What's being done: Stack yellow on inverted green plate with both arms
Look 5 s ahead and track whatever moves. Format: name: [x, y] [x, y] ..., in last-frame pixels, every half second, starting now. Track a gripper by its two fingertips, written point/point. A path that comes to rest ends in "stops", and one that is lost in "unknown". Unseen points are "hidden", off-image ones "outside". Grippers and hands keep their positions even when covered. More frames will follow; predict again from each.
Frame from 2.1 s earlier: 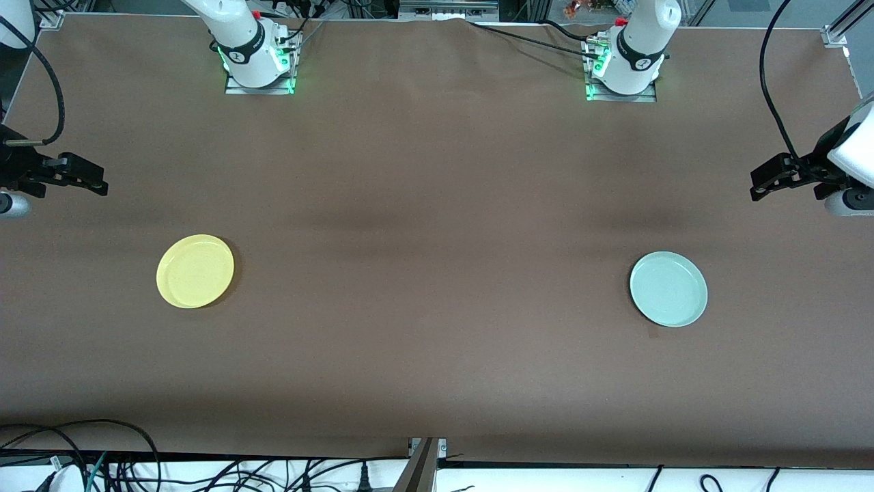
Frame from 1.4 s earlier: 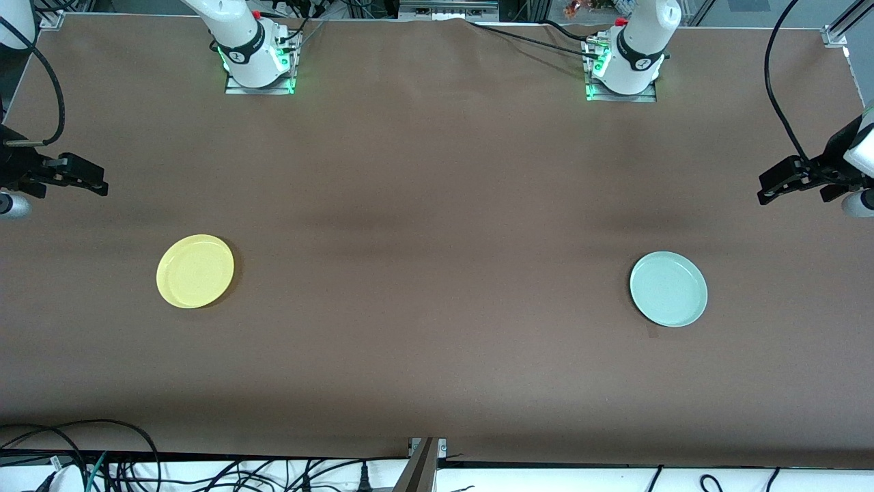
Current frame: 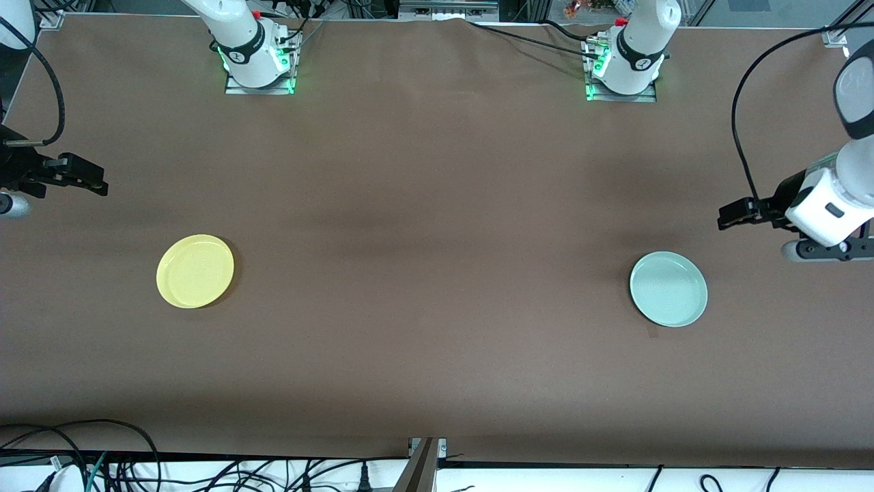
pale green plate: [668, 288] [668, 288] [668, 288] [668, 288] [668, 288] [668, 288] [668, 288] [668, 288] [664, 289] [645, 288] [589, 272]
robot's left gripper: [721, 224]/[771, 223] [704, 251]/[748, 248] [679, 268]/[719, 266] [683, 281]/[720, 279] [687, 283]/[723, 283] [687, 284]/[723, 283] [686, 284]/[722, 283] [693, 286]/[707, 286] [704, 292]/[705, 293] [692, 290]/[693, 290] [631, 270]/[633, 270]
robot's right gripper: [46, 192]/[103, 191] [46, 192]/[103, 191] [45, 193]/[102, 191] [49, 195]/[105, 194] [49, 195]/[105, 194] [49, 195]/[105, 194] [49, 195]/[105, 194] [49, 195]/[105, 194] [49, 195]/[105, 194] [55, 200]/[110, 198] [53, 211]/[104, 213]

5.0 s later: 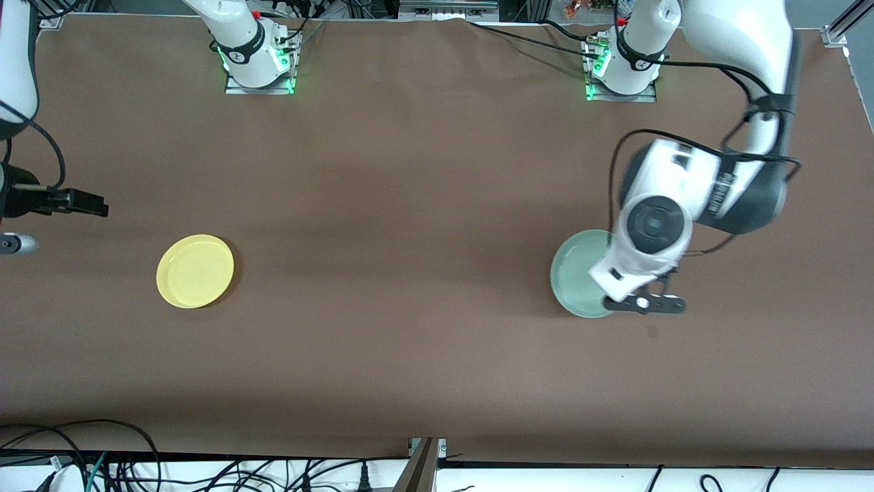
yellow plate: [195, 271] [195, 271] [195, 271] [195, 271] [195, 271] [195, 270] [200, 267] [194, 273] [221, 270] [248, 268] [278, 264]
pale green plate: [593, 273] [536, 249] [494, 229] [446, 213] [418, 215] [410, 214] [405, 208] [403, 197] [402, 200] stops
robot's left gripper: [637, 272]/[638, 272] [565, 234]/[567, 234] [510, 215]/[511, 214] [450, 192]/[451, 192] [421, 195]/[421, 195] [415, 192]/[415, 191] [407, 181]/[407, 180] [406, 168]/[411, 162] [392, 157]/[416, 146] [378, 171]/[410, 164] [408, 214]/[449, 212]
robot's right gripper: [52, 209]/[104, 211] [69, 247]/[112, 246] [113, 263]/[150, 262] [137, 260]/[170, 261] [145, 263]/[174, 261] [159, 267]/[175, 266] [166, 269]/[167, 269] [156, 277]/[156, 277] [142, 276]/[142, 276] [161, 273]/[161, 272] [240, 274]/[241, 273]

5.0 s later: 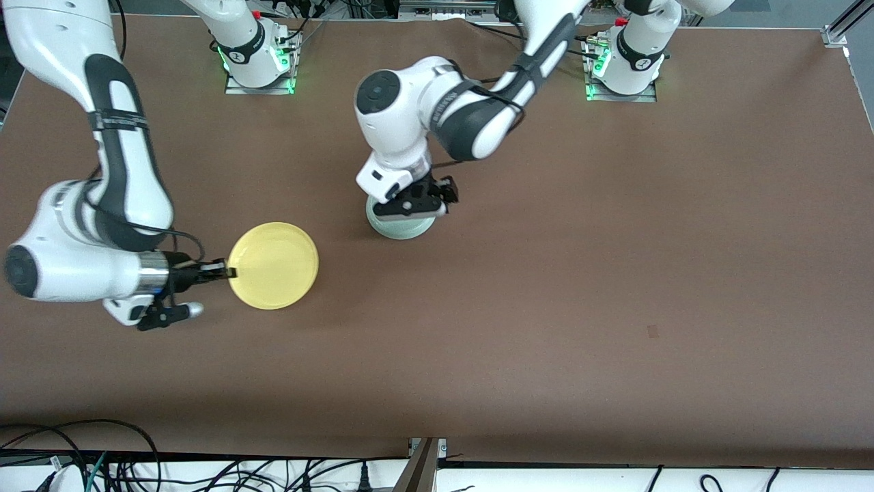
yellow plate: [273, 265] [351, 245] [405, 222] [396, 203] [402, 205] [404, 205] [402, 205] stops
robot's left gripper: [405, 212]/[445, 209] [480, 250]/[527, 247] [596, 225]/[653, 228] [699, 162]/[757, 166] [726, 154]/[781, 157] [754, 171]/[810, 173] [754, 172]/[809, 173] [755, 183]/[812, 184] [755, 195]/[810, 195] stops
robot's right gripper: [235, 274]/[235, 273] [322, 262]/[322, 262] [369, 222]/[370, 222] [358, 203]/[359, 203] [366, 206]/[367, 206] [368, 207]/[368, 207] [367, 206]/[367, 206] [365, 206]/[366, 206] [365, 202]/[366, 202] [359, 205]/[370, 204] [302, 219]/[338, 213]

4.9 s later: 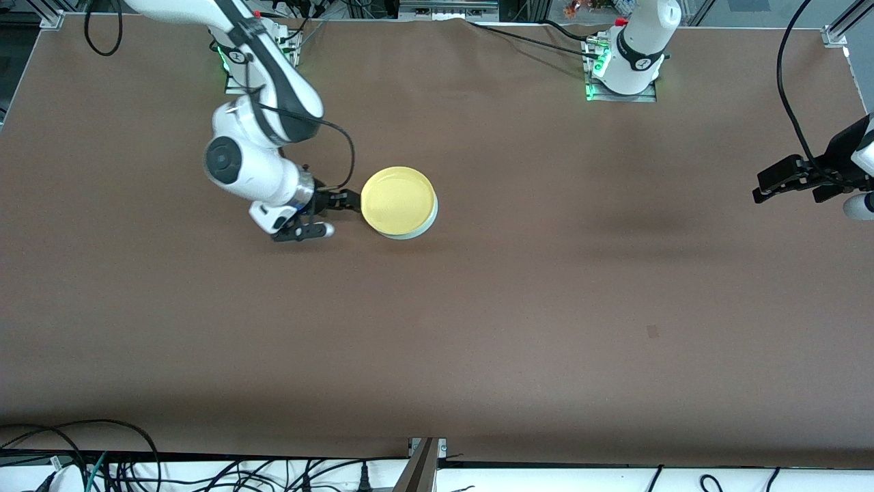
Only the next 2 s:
robot's right gripper: [325, 214]/[357, 209] [218, 231]/[263, 223] [153, 232]/[202, 223] [106, 195]/[161, 185] [63, 156]/[124, 148]

